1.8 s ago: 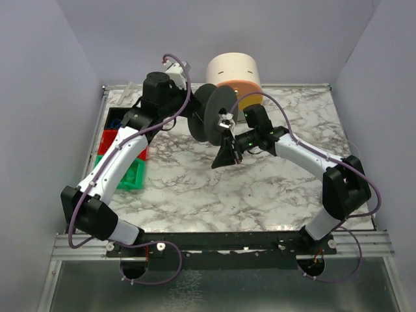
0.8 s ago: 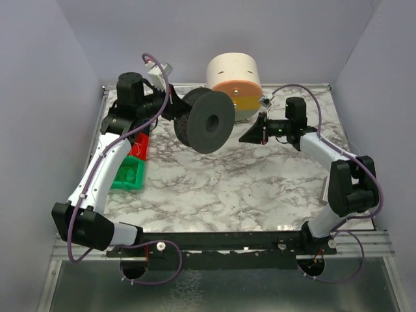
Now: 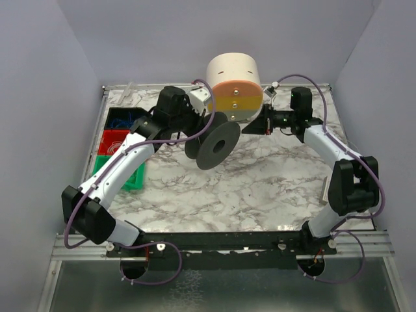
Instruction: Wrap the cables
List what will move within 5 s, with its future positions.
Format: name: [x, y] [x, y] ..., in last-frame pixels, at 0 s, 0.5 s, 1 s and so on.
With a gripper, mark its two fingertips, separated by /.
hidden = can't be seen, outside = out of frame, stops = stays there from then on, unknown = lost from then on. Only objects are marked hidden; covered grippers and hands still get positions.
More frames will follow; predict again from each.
dark grey spool: [213, 140] [216, 133] [213, 132] [203, 130] [194, 128] [190, 126] [187, 122] [189, 120] [204, 131] [210, 126] [205, 129]
thin white cable: [224, 136] [224, 126] [211, 129] [199, 139] [189, 148] [191, 151] [193, 149] [202, 136] [219, 130] [223, 119] [219, 119]
robot's left gripper: [204, 127]/[204, 127] [204, 127]/[204, 127] [202, 125]/[202, 125] [188, 124]/[188, 124] [183, 122]/[183, 122] [178, 120]/[178, 120] [175, 112]/[175, 112] [177, 110]/[177, 110] [193, 121]/[193, 121] [195, 125]/[195, 125] [191, 126]/[191, 126]
robot's right gripper: [243, 131]/[243, 131] [241, 120]/[241, 120] [212, 134]/[212, 134] [189, 162]/[189, 162] [189, 181]/[189, 181] [197, 195]/[197, 195] [217, 175]/[217, 175] [236, 135]/[236, 135] [245, 107]/[245, 107] [245, 95]/[245, 95] [242, 107]/[242, 107]

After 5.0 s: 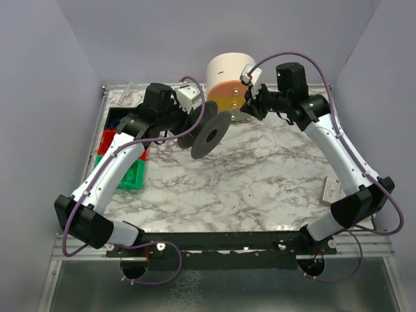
dark grey spool: [204, 129] [205, 136] [209, 141] [209, 133] [208, 124] [206, 114] [207, 112] [207, 111] [203, 111] [197, 110] [200, 111]
thin white cable: [219, 120] [214, 139] [218, 133] [212, 135] [206, 138] [201, 139] [208, 135] [214, 131] [223, 139] [232, 150] [216, 138]
robot's left gripper: [191, 126]/[191, 126] [193, 130]/[193, 130] [197, 135]/[197, 135] [195, 128]/[195, 128] [190, 125]/[190, 125] [192, 110]/[192, 110] [188, 101]/[188, 101] [190, 104]/[190, 104] [190, 111]/[190, 111] [182, 107]/[182, 107] [185, 107]/[185, 107]
robot's right gripper: [241, 109]/[241, 109] [231, 141]/[231, 141] [234, 122]/[234, 122] [220, 137]/[220, 137] [198, 162]/[198, 162] [197, 173]/[197, 173] [203, 176]/[203, 176] [221, 151]/[221, 151] [228, 126]/[228, 126] [231, 142]/[231, 142] [229, 150]/[229, 150]

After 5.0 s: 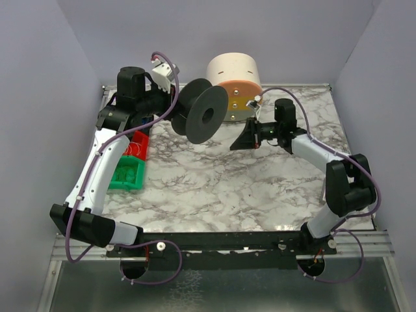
dark grey spool: [200, 111] [202, 105] [201, 105] [200, 104] [204, 101] [206, 98] [206, 108] [206, 123] [209, 130] [211, 122] [197, 111]
thin white cable: [216, 137] [208, 146] [205, 156] [199, 142] [194, 135] [196, 136] [205, 134] [219, 128] [221, 129] [213, 134] [187, 132]
robot's left gripper: [184, 107]/[184, 107] [186, 101]/[186, 101] [186, 101]/[186, 101] [185, 100]/[185, 100] [189, 94]/[189, 94] [189, 92]/[189, 92] [189, 96]/[189, 96] [190, 116]/[190, 116] [194, 124]/[194, 124] [194, 118]/[194, 118] [180, 112]/[180, 112]
robot's right gripper: [229, 149]/[229, 149] [215, 176]/[215, 176] [217, 192]/[217, 192] [205, 177]/[205, 177] [196, 165]/[196, 158] [192, 165]/[192, 165] [218, 151]/[218, 151] [236, 129]/[236, 129] [239, 132]/[239, 132] [214, 128]/[214, 128] [182, 153]/[182, 153]

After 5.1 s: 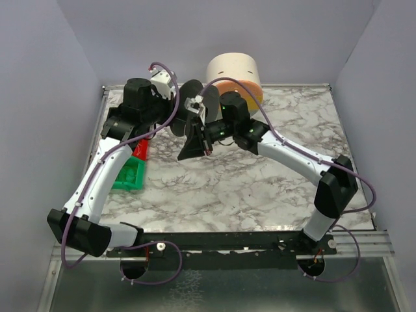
dark grey spool: [194, 109] [185, 109] [188, 110] [191, 120] [194, 135] [199, 131] [198, 124] [196, 117] [197, 113] [204, 116] [204, 122]
thin white cable: [182, 131] [182, 144] [198, 137] [206, 133] [210, 132] [210, 124] [205, 127] [199, 134] [201, 134] [218, 124] [229, 119]
robot's left gripper: [178, 112]/[178, 112] [173, 99]/[173, 99] [174, 96]/[174, 96] [179, 106]/[179, 106] [180, 120]/[180, 120] [187, 122]/[187, 122] [175, 115]/[175, 115] [179, 110]/[179, 110] [185, 103]/[185, 103] [190, 106]/[190, 106] [192, 111]/[192, 111]
robot's right gripper: [178, 159]/[178, 159] [185, 184]/[185, 184] [208, 166]/[208, 166] [233, 123]/[233, 123] [238, 121]/[238, 121] [223, 130]/[223, 130] [188, 156]/[188, 156] [189, 169]/[189, 169] [204, 153]/[204, 153] [233, 123]/[233, 123] [258, 101]/[258, 101]

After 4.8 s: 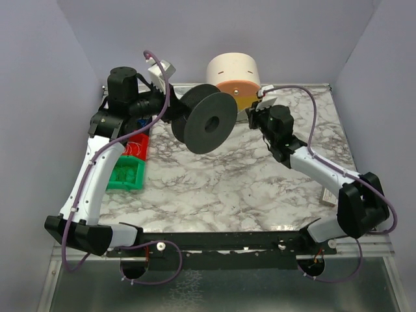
dark grey spool: [205, 118] [204, 130] [197, 131] [191, 130] [204, 119] [207, 119] [207, 122] [198, 123] [190, 115] [190, 117] [197, 127]
thin white cable: [224, 120] [239, 117] [219, 124] [192, 134] [196, 128] [197, 128] [195, 129] [187, 136] [183, 133] [189, 130] [205, 127]
robot's left gripper: [191, 109]/[191, 109] [191, 119]/[191, 119] [190, 128]/[190, 128] [182, 121]/[182, 121] [192, 107]/[192, 107] [200, 104]/[200, 104] [199, 105]/[199, 105] [184, 111]/[184, 111] [174, 100]/[174, 100] [170, 95]/[170, 95] [166, 92]/[166, 92]
robot's right gripper: [248, 108]/[248, 108] [278, 84]/[278, 84] [288, 73]/[288, 73] [253, 103]/[253, 103] [236, 149]/[235, 135] [217, 171]/[210, 159] [210, 176]/[203, 167] [215, 170]/[211, 162] [217, 176]/[211, 168] [213, 187]/[205, 178] [209, 179]/[209, 179]

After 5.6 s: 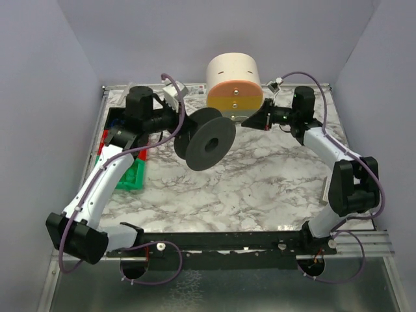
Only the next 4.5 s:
dark grey spool: [205, 138] [203, 140] [198, 132] [186, 126] [188, 122] [199, 129] [202, 133] [204, 136] [206, 139] [201, 135]
thin white cable: [224, 123] [213, 131] [196, 132] [183, 142] [199, 140] [213, 135] [214, 132] [210, 131] [207, 130] [197, 135]
robot's left gripper: [196, 123]/[196, 123] [196, 129]/[196, 129] [185, 122]/[185, 122] [172, 119]/[172, 119] [172, 114]/[172, 114] [185, 117]/[185, 117] [195, 125]/[195, 125] [198, 128]/[198, 128] [196, 129]/[196, 129] [190, 125]/[190, 125]
robot's right gripper: [242, 124]/[242, 124] [236, 118]/[236, 118] [198, 153]/[198, 153] [188, 170]/[188, 170] [213, 157]/[213, 157] [234, 136]/[234, 136] [248, 109]/[248, 109] [240, 96]/[240, 96] [210, 120]/[210, 120] [194, 139]/[194, 139]

